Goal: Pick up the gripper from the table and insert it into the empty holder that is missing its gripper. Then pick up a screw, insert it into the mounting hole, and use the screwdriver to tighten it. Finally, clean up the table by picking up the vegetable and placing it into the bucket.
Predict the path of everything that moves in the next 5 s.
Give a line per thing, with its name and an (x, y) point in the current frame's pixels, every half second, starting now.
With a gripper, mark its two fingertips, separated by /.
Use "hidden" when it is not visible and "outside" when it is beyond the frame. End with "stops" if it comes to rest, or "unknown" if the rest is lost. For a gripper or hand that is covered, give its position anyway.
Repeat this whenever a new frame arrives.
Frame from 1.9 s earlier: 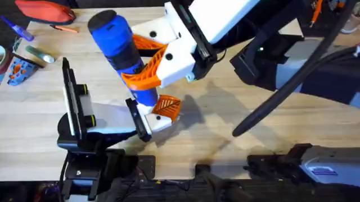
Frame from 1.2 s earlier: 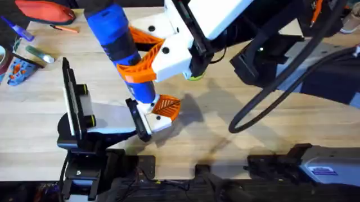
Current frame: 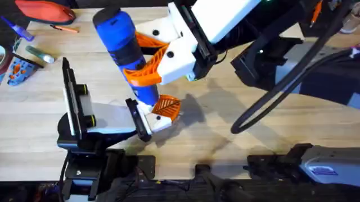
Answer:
blue electric screwdriver: (129, 60) (128, 60) (127, 59) (128, 54) (131, 41) (134, 28) (171, 15) (234, 12) (259, 40) (247, 60) (244, 65)
right gripper: (118, 40)/(123, 71) (117, 39)/(122, 70) (116, 39)/(121, 69) (116, 33)/(119, 59) (116, 19)/(116, 37) (115, 6)/(114, 15) outside (227, 5)/(219, 12) (249, 31)/(243, 48) (237, 54)/(233, 66) (234, 57)/(230, 72)

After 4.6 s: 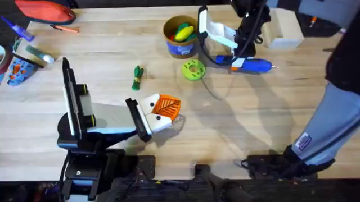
left gripper: (181, 100)/(181, 102) (181, 100)/(181, 102) (181, 100)/(181, 102) (181, 100)/(181, 102) (181, 100)/(181, 102) (179, 98)/(182, 105) (175, 92)/(185, 111) (171, 85)/(188, 113) (124, 57)/(163, 81) (102, 52)/(143, 63) (110, 62)/(143, 69)
right gripper: (235, 58)/(231, 70) (234, 57)/(230, 73) (233, 56)/(228, 75) outside outside (298, 35)/(264, 53) (298, 53)/(257, 71) stops

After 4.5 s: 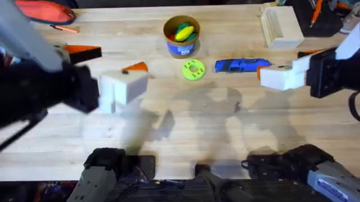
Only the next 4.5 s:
green toy vegetable bundle: hidden hidden (137, 78) (137, 78) (137, 78) (142, 68) (155, 40) (168, 11) (174, 24) (175, 27)
left gripper: (102, 52)/(143, 63) (110, 62)/(143, 69) (119, 73)/(143, 76) (126, 79)/(145, 81) (130, 81)/(141, 83) (140, 69)/(143, 71) (152, 40)/(156, 42) (165, 11)/(169, 13) (170, 22)/(179, 27) (166, 21)/(185, 30)

